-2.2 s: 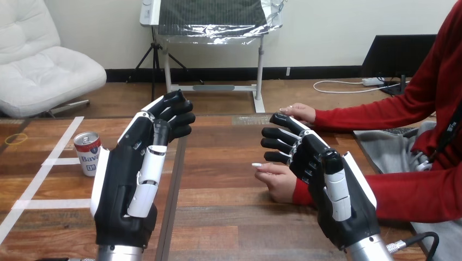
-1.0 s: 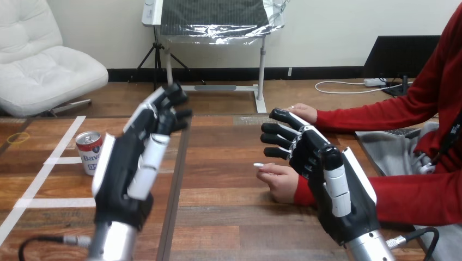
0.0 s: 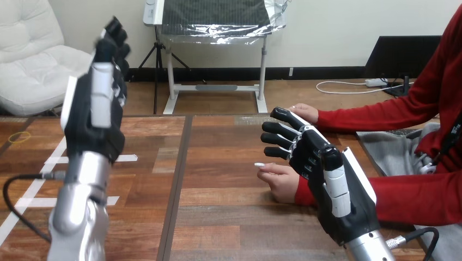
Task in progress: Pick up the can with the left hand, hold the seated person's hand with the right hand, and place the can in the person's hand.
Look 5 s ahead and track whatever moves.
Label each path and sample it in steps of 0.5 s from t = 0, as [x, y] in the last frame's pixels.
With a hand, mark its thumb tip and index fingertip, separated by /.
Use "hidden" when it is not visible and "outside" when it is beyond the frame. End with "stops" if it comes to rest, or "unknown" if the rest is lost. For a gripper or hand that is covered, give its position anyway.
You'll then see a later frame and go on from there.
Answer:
left robot hand: [106, 41]/[115, 19] [102, 32]/[110, 23] [98, 23]/[106, 27] [98, 35]/[103, 54] [96, 50]/[91, 67] [94, 55]/[80, 67] [93, 55]/[72, 63] [95, 58]/[68, 63] [109, 73]/[61, 66] [119, 91]/[61, 67] [122, 101]/[62, 67]

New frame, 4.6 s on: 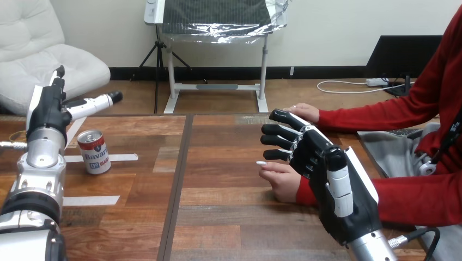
left robot hand: [121, 95]/[61, 67] [123, 102]/[62, 67] [126, 106]/[68, 69] [130, 112]/[75, 72] [136, 123]/[85, 79] [137, 134]/[90, 87] [135, 142]/[90, 94] [134, 150]/[90, 102] [128, 154]/[83, 106] [126, 156]/[81, 108] [122, 159]/[79, 116]

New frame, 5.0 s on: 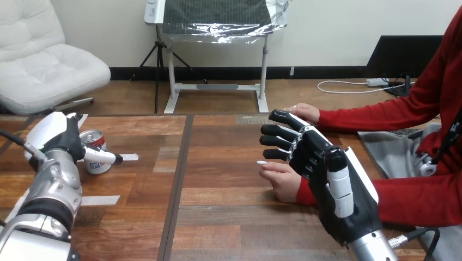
left robot hand: [122, 159]/[79, 116] [124, 162]/[85, 123] [125, 162]/[89, 126] [126, 159]/[92, 127] [126, 159]/[93, 128] [126, 159]/[93, 128] [126, 159]/[92, 129] [120, 156]/[92, 133] [115, 156]/[92, 136] [114, 152]/[91, 130] [113, 147]/[89, 125]

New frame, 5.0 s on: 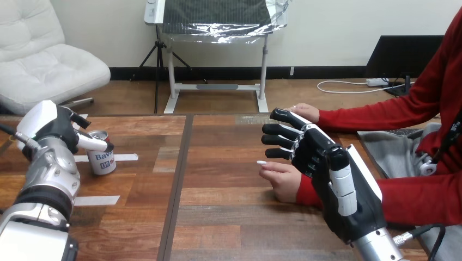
left robot hand: [113, 147]/[89, 125] [112, 142]/[83, 119] [112, 138]/[78, 113] [113, 133]/[70, 99] [123, 125]/[77, 90] [136, 123]/[90, 87] [142, 125]/[95, 91] [148, 127]/[100, 94] [153, 133]/[105, 99] [152, 140]/[104, 105] [150, 145]/[103, 108]

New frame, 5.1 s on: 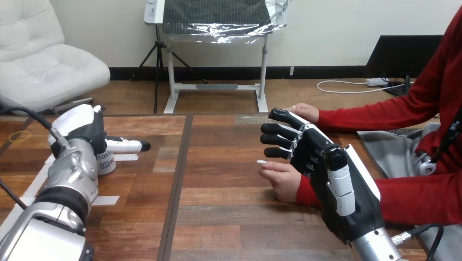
red and white Bavaria can: [100, 153] [100, 153] [101, 153] [101, 154] [108, 160] stops
left robot hand: [150, 146]/[103, 109] [147, 150]/[104, 118] [145, 153]/[105, 128] [142, 154]/[108, 136] [140, 144]/[108, 130] [142, 141]/[108, 130] [141, 140]/[107, 130] [140, 140]/[106, 130] [140, 136]/[105, 124] [142, 125]/[101, 104] [144, 116]/[101, 92]

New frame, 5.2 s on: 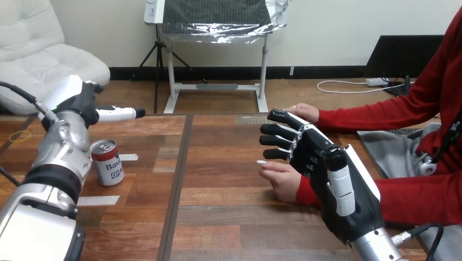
left robot hand: [144, 112]/[102, 89] [147, 107]/[104, 79] [147, 104]/[102, 73] [147, 105]/[99, 75] [143, 114]/[96, 85] [140, 122]/[93, 94] [138, 128]/[91, 100] [137, 128]/[91, 99] [137, 140]/[86, 112] [140, 145]/[90, 118] [142, 150]/[95, 124]

